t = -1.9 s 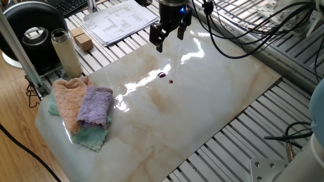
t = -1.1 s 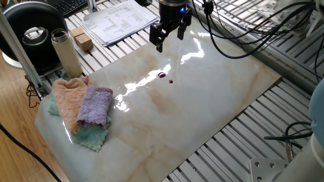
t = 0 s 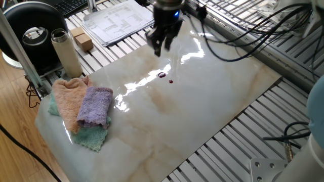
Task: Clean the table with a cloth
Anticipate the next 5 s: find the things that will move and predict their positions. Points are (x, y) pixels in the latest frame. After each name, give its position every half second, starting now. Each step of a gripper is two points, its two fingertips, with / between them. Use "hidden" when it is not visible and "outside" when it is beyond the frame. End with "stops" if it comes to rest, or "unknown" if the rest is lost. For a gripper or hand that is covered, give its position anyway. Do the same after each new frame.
gripper: (158, 55)/(166, 50) (149, 62)/(157, 57) (144, 65)/(152, 59) (138, 71)/(146, 67) (125, 79)/(135, 74) (113, 85)/(131, 78) (102, 89)/(120, 82) (96, 90)/(116, 85) (97, 87)/(117, 83) (101, 87)/(119, 83) (89, 93)/(108, 90)

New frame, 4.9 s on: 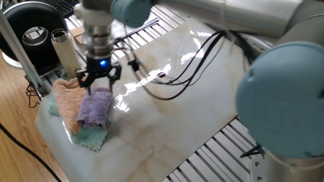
purple cloth: (95, 107) (95, 107) (97, 108) (99, 107) (101, 106) (107, 104) (111, 103) (121, 99) (129, 95) (135, 92) (140, 88)
gripper: (91, 92)/(110, 89) (83, 98)/(103, 94) (87, 100)/(106, 96) (96, 102)/(104, 100) (104, 99)/(105, 99) (108, 96)/(109, 96) (110, 97)/(110, 97) (122, 91)/(123, 91) (130, 89)/(130, 88) (135, 82)/(135, 82) (141, 78)/(142, 78)

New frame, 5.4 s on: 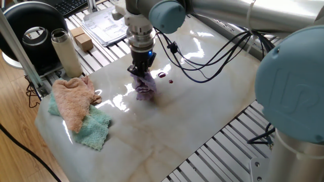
purple cloth: (144, 85) (155, 82) (161, 81) (168, 79) (175, 76) (182, 74) (182, 74) (179, 76) (179, 78) (179, 79) (178, 81)
gripper: (143, 77)/(143, 77) (155, 74)/(155, 74) (163, 71)/(163, 71) (166, 69)/(166, 69) (174, 68)/(174, 67) (180, 65)/(180, 65) (176, 66)/(176, 65) (166, 73)/(176, 58) (165, 75)/(175, 60) (167, 75)/(173, 66) (168, 75)/(170, 72)

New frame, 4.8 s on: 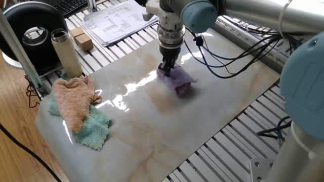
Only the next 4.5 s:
gripper: (168, 74)/(169, 72) (170, 74)/(171, 73) (165, 80)/(175, 65) (171, 79)/(178, 66) (172, 77)/(175, 72) (173, 79)/(177, 73) (175, 80)/(180, 72) (172, 79)/(173, 77) (186, 76)/(187, 76) (195, 67)/(195, 66)

